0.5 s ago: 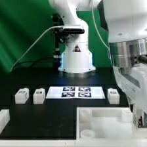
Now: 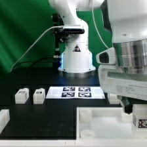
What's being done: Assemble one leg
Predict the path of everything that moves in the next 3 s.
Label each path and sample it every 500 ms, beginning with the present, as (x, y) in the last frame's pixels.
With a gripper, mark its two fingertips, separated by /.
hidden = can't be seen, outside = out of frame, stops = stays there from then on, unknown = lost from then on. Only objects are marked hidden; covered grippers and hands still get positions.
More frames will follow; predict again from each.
white square tabletop: (111, 125) (111, 125) (111, 125) (111, 123) (110, 122) (110, 124) (110, 125)
robot gripper: (129, 113)/(146, 119) (130, 115)/(146, 119) (131, 117)/(146, 118) (134, 116)/(144, 123) (137, 117)/(141, 127) (135, 115)/(140, 129) (137, 103)/(144, 119)

